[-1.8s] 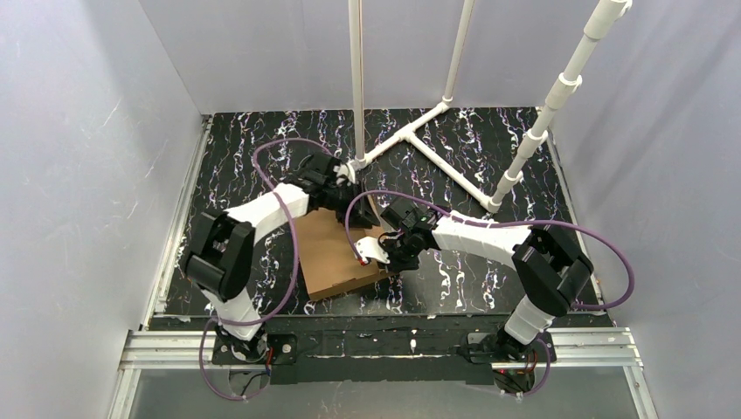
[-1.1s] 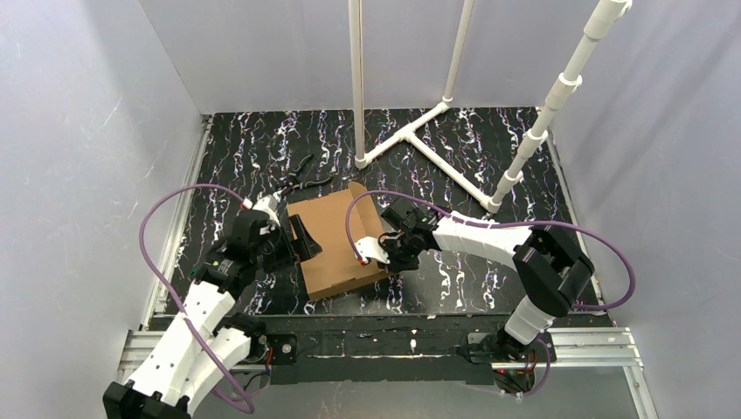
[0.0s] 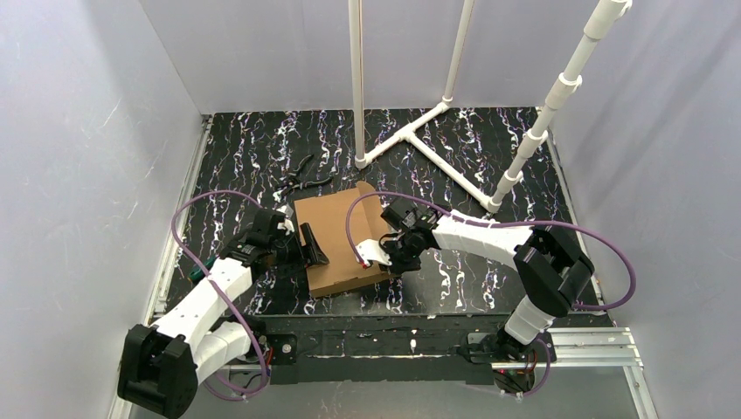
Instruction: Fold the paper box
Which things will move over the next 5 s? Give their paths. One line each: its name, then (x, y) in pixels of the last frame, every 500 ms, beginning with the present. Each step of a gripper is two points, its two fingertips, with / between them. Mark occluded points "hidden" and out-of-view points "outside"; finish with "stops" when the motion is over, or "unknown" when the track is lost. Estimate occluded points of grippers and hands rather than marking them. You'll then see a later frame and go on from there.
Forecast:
robot's right gripper: (396, 273)/(396, 273) (396, 273)/(396, 273) (395, 270)/(395, 269) (394, 269)/(394, 267) (393, 270)/(393, 270) (392, 273)/(392, 273) (391, 274)/(391, 274) (390, 278)/(390, 278) (388, 278)/(388, 278) (389, 281)/(387, 273) (399, 271)/(396, 253)

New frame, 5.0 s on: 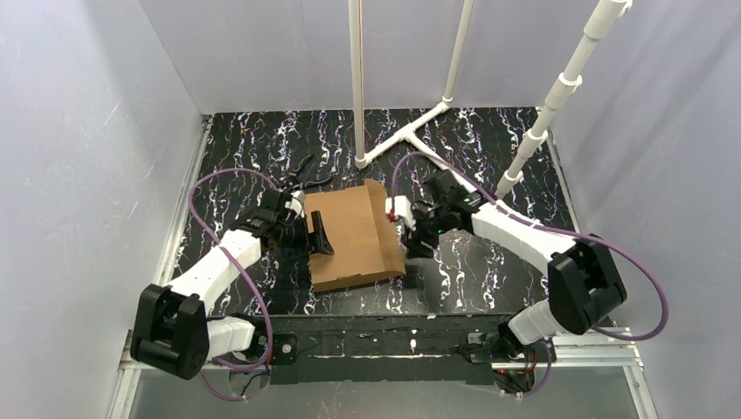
robot's left gripper: (309, 257)/(332, 251) (303, 240)/(330, 232) (310, 225)/(331, 221) (310, 219)/(329, 215) (312, 214)/(331, 211) stops
robot's right gripper: (406, 256)/(407, 238) (397, 218)/(409, 204) (381, 188)/(394, 176) (381, 188)/(391, 179) (380, 191)/(384, 186) (381, 195)/(384, 189) (380, 192)/(382, 187) (380, 185)/(380, 185) (381, 187)/(381, 187) (384, 192)/(384, 192) (386, 194)/(386, 194)

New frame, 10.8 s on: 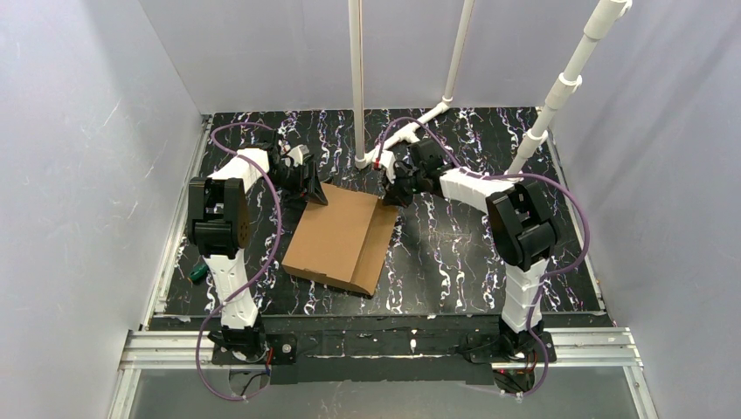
robot's left gripper: (311, 210)/(327, 203) (311, 210)/(328, 203) (312, 209)/(328, 202) (312, 209)/(328, 202) (315, 208)/(331, 201) (316, 208)/(332, 201) (318, 209)/(333, 201) (319, 209)/(333, 202) (319, 210)/(334, 201) (283, 202)/(300, 189) (281, 244)/(298, 233)
robot's right gripper: (382, 203)/(382, 203) (383, 203)/(383, 203) (381, 202)/(381, 202) (380, 205)/(381, 203) (384, 210)/(389, 198) (407, 209)/(407, 209) (404, 218)/(404, 218) (392, 219)/(392, 219) (387, 212)/(387, 212) (411, 223)/(411, 223) (419, 277)/(417, 273)

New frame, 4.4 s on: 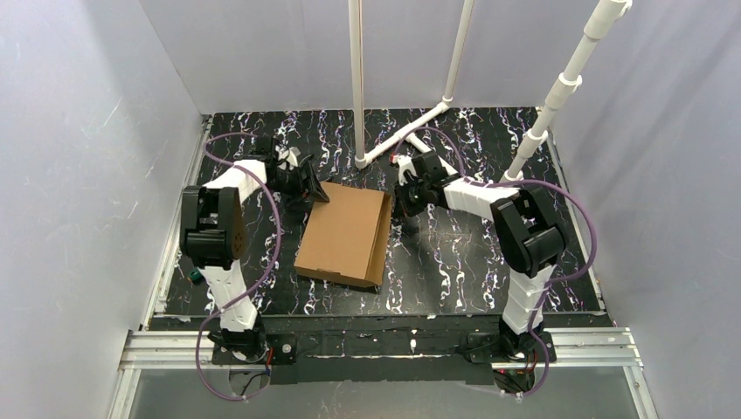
robot's left gripper: (310, 210)/(327, 199) (277, 226)/(295, 214) (292, 241)/(307, 230) (312, 255)/(324, 246) (320, 253)/(333, 246) (299, 247)/(323, 235) (296, 267)/(321, 253) (306, 264)/(327, 253) (292, 238)/(318, 225) (300, 207)/(322, 192) (321, 218)/(339, 207)
robot's right gripper: (396, 215)/(396, 215) (412, 243)/(412, 243) (412, 289)/(412, 289) (386, 291)/(386, 291) (375, 287)/(375, 287) (414, 285)/(414, 283) (397, 280)/(397, 280) (379, 273)/(379, 273) (403, 235)/(403, 235) (391, 192)/(391, 192) (387, 193)/(387, 193)

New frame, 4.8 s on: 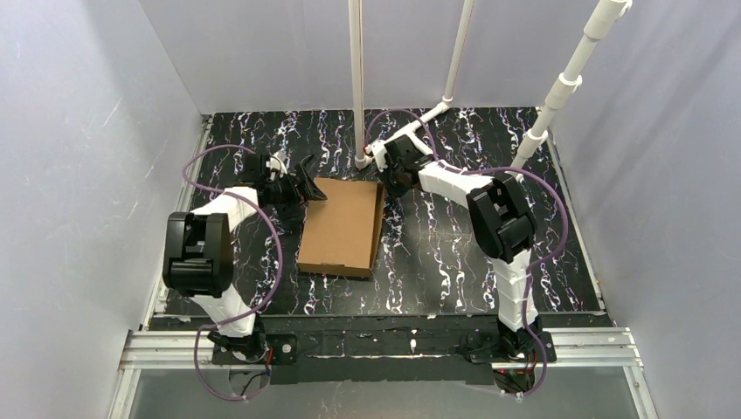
brown cardboard box: (343, 228) (353, 233) (364, 237) (364, 237) (366, 233) (367, 232) (368, 230) (369, 229) (363, 235) stops
robot's left gripper: (305, 212)/(326, 197) (326, 222)/(344, 211) (319, 232)/(340, 218) (322, 274)/(338, 262) (340, 275)/(354, 266) (321, 255)/(342, 242) (333, 242)/(351, 231) (327, 226)/(346, 213) (325, 231)/(345, 218) (333, 253)/(355, 242) (316, 247)/(340, 238)
robot's right gripper: (391, 193)/(391, 193) (389, 193)/(389, 193) (399, 206)/(399, 206) (420, 260)/(420, 260) (413, 267)/(413, 267) (417, 238)/(417, 238) (403, 219)/(403, 219) (392, 184)/(392, 184) (404, 198)/(404, 198) (399, 220)/(399, 220) (412, 218)/(428, 190)

